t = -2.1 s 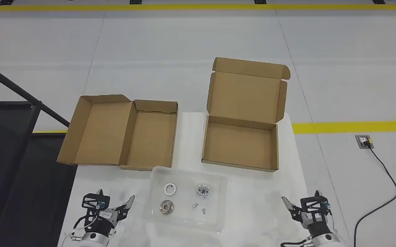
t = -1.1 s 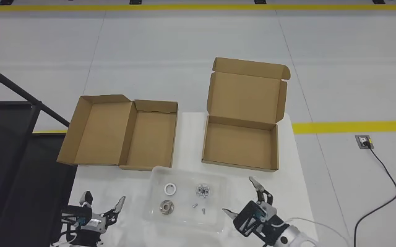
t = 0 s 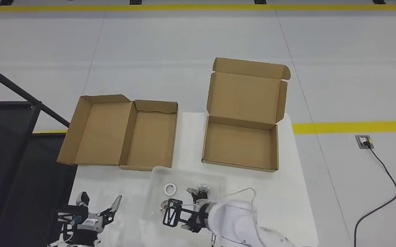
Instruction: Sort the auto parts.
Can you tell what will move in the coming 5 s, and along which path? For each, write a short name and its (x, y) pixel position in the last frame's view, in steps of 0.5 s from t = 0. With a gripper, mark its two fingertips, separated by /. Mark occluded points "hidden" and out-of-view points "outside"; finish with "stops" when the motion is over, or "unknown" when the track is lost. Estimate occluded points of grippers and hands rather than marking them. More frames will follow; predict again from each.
silver cylindrical part: (202, 191) (202, 191) (202, 191) (202, 191) (198, 187) (185, 167) (197, 149) (207, 145) (217, 142) (224, 140) (223, 141)
robot's right gripper: (183, 228)/(194, 186) (190, 217)/(206, 181) (195, 210)/(212, 180) (196, 206)/(213, 180) (193, 195)/(202, 183) (183, 169)/(194, 154) (190, 155)/(203, 142) (211, 130)/(224, 122) (216, 130)/(228, 123) (220, 140)/(231, 132) (220, 146)/(232, 137)

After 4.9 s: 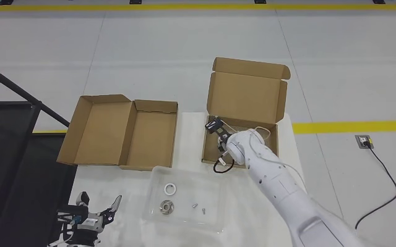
robot's right gripper: (221, 145)/(231, 137) (213, 147)/(238, 130) (201, 153)/(229, 130) (191, 200)/(211, 164) (190, 217)/(199, 177) (189, 215)/(194, 186) (194, 212)/(197, 196) (196, 209)/(198, 198) (190, 194)/(190, 194) (202, 153)/(203, 152) (229, 136)/(229, 136)

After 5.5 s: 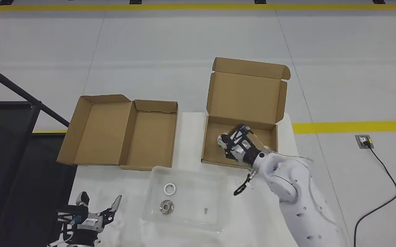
robot's right gripper: (220, 138)/(221, 138) (234, 151)/(234, 151) (235, 154)/(235, 154) (234, 155)/(239, 151) (229, 148)/(239, 141) (212, 189)/(219, 176) (204, 215)/(210, 202) (204, 216)/(210, 204) (207, 213)/(210, 207) (204, 203)/(204, 202) (215, 163)/(215, 162)

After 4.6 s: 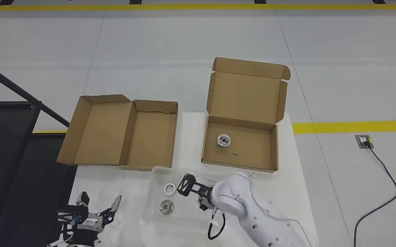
small silver screw: hidden hidden (252, 132) (248, 143) (244, 153) (242, 151) (240, 149) (238, 149) (239, 159) stops
robot's left gripper: (82, 194)/(124, 198) (82, 194)/(124, 198) (82, 194)/(124, 198) (82, 194)/(124, 198) (82, 194)/(124, 198) (82, 194)/(124, 198) (82, 194)/(124, 198) (82, 194)/(124, 198) (84, 192)/(125, 198) (118, 168)/(151, 198) (140, 167)/(161, 204)
robot's right gripper: (201, 198)/(201, 197) (224, 153)/(225, 152) (258, 124)/(259, 123) (246, 138)/(247, 137) (246, 153)/(247, 153) (248, 149)/(249, 149) (244, 149)/(253, 145) (234, 144)/(245, 138) (206, 183)/(227, 153) (202, 223)/(219, 175) (208, 238)/(226, 187)

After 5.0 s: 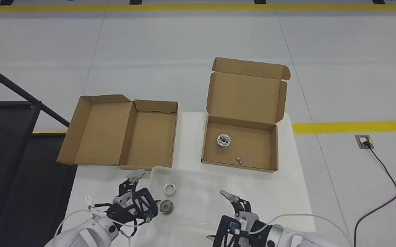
robot's left gripper: (140, 167)/(161, 204) (140, 167)/(161, 204) (160, 173)/(162, 215) (170, 178)/(165, 218) (173, 181)/(168, 222) (173, 179)/(162, 218) (173, 178)/(156, 216) (179, 180)/(158, 216) (175, 182)/(156, 217) (177, 190)/(162, 214) (178, 198)/(161, 221)

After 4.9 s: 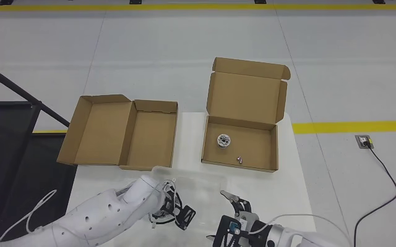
round metal flange: (166, 207) (166, 207) (166, 207) (166, 207) (162, 199) (149, 181) (142, 175) (125, 158) (118, 146) (119, 142) (130, 136)
robot's left gripper: (178, 198)/(162, 221) (174, 201)/(160, 221) (173, 203)/(162, 219) (170, 207)/(165, 214) (168, 199)/(164, 205) (151, 177)/(149, 184) (148, 178)/(146, 185) (131, 151)/(133, 158) (119, 144)/(122, 151) (116, 140)/(119, 147) (132, 131)/(133, 138)

